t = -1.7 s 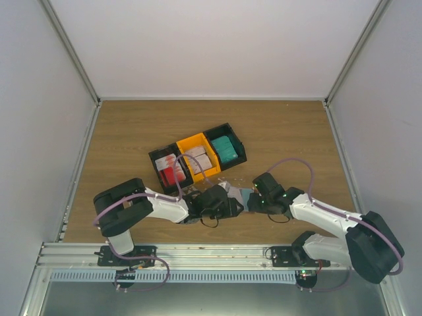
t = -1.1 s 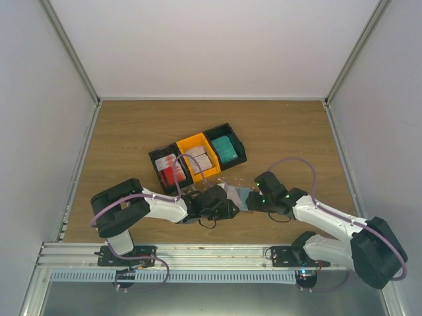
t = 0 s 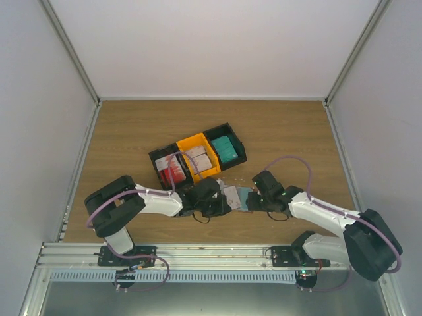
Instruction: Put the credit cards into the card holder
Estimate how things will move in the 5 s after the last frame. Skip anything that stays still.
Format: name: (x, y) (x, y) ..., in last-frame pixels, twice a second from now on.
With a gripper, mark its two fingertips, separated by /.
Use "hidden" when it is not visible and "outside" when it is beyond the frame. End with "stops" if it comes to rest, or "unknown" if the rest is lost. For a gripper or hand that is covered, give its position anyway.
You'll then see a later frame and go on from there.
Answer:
robot's left gripper: (230, 209)/(230, 209) (230, 208)/(230, 208) (227, 211)/(227, 211) (231, 211)/(231, 211) (230, 211)/(231, 211) (230, 211)/(230, 211) (229, 210)/(232, 210) (229, 206)/(233, 205) (227, 203)/(233, 202) (229, 201)/(234, 200) (232, 197)/(232, 197)
robot's right gripper: (247, 202)/(258, 203) (247, 202)/(258, 202) (246, 200)/(258, 201) (247, 200)/(258, 201) (246, 200)/(258, 200) (241, 196)/(256, 194) (238, 196)/(254, 193) stops

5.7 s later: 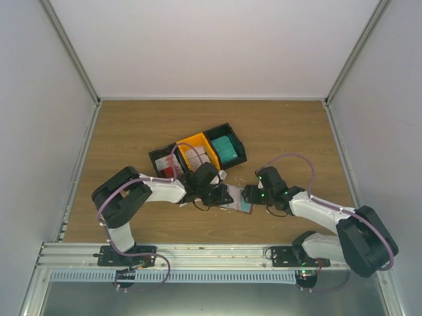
brown leather card holder: (235, 199) (233, 201) (235, 205) (236, 205) (237, 207) (237, 207) (235, 209) stops
white patterned credit card: (233, 197) (236, 200) (239, 203) (239, 203) stops
robot's left gripper: (232, 201)/(232, 201) (234, 203)/(234, 203) (237, 206)/(237, 206) (237, 206)/(237, 206) (239, 209)/(241, 208) (242, 210)/(247, 208) (235, 213)/(243, 211) (234, 214)/(242, 213) (237, 213)/(245, 214) (224, 205)/(233, 206) (209, 213)/(216, 212)
robot's right gripper: (242, 193)/(257, 195) (241, 191)/(253, 193) (242, 191)/(254, 193) (249, 200)/(261, 202) (245, 202)/(255, 204) (247, 202)/(257, 204) (245, 204)/(255, 206) (243, 206)/(253, 207) (244, 206)/(254, 208) (248, 201)/(259, 202) (252, 198)/(256, 199)

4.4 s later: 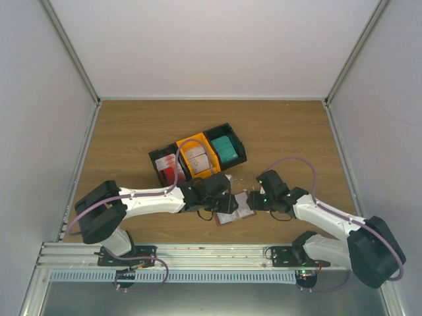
brown leather card holder: (235, 208) (234, 208) (234, 207) (239, 206) (244, 205) (248, 205) (254, 206) (265, 207) stops
robot's left gripper: (229, 205)/(237, 205) (209, 213)/(217, 213) (210, 211)/(216, 211) (221, 207)/(225, 206) (223, 203)/(227, 203) (211, 199)/(217, 198) (224, 198)/(232, 198) (226, 199)/(234, 200) (229, 198)/(238, 199) (232, 198)/(241, 199) (234, 198)/(243, 200)
robot's right gripper: (247, 201)/(258, 202) (251, 199)/(258, 199) (253, 192)/(254, 192) (240, 194)/(241, 194) (236, 206)/(237, 206) (229, 204)/(237, 203) (246, 192)/(257, 193) (253, 190)/(265, 192) (273, 185)/(281, 189) (283, 190)/(284, 190) (265, 204)/(268, 205)

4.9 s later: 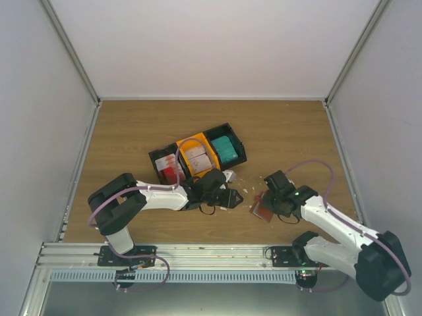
brown leather card holder: (265, 207) (258, 201) (256, 198) (255, 196) (255, 195) (256, 182) hidden hidden (242, 194) (240, 194) (238, 194)
robot's left gripper: (234, 198)/(243, 199) (241, 201)/(250, 203) (239, 197)/(247, 198) (240, 197)/(245, 198) (241, 196)/(246, 197) (235, 195)/(242, 196) (208, 163)/(220, 164) (192, 159)/(207, 160) (185, 156)/(201, 155) (200, 173)/(213, 174) (216, 193)/(229, 195)
robot's right gripper: (270, 204)/(270, 205) (255, 199)/(259, 200) (250, 194)/(257, 196) (262, 191)/(270, 194) (253, 197)/(261, 201) (256, 188)/(257, 188) (267, 174)/(269, 174) (254, 190)/(256, 189) (225, 199)/(234, 195) (238, 178)/(248, 178) (250, 190)/(256, 190)

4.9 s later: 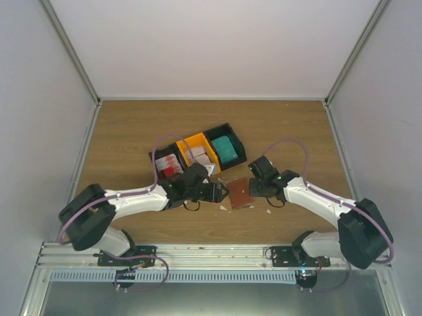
brown leather card holder: (240, 194) (232, 194) (228, 195) (229, 196) (229, 196) (229, 196) (229, 197) stops
robot's left gripper: (216, 190)/(228, 192) (217, 196)/(228, 197) (216, 196)/(226, 198) (216, 195)/(226, 197) (218, 195)/(224, 196) (218, 195)/(224, 196) (219, 195)/(224, 195) (217, 197)/(228, 199) (212, 201)/(223, 202) (216, 203)/(226, 204) (216, 203)/(226, 204)
robot's right gripper: (255, 188)/(260, 188) (237, 192)/(245, 191) (237, 197)/(247, 195) (250, 191)/(260, 191) (239, 198)/(245, 196) (236, 199)/(245, 197) (246, 195)/(253, 194) (249, 183)/(261, 184) (242, 193)/(251, 193) stops

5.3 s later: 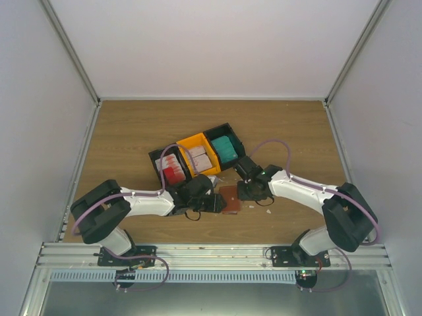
robot's right gripper: (242, 195)/(249, 195) (246, 195)/(246, 195) (238, 195)/(239, 195) (234, 193)/(234, 193) (236, 193)/(243, 193) (241, 196)/(248, 195) (244, 196)/(245, 196) (244, 195)/(244, 195) (235, 195)/(235, 195) stops

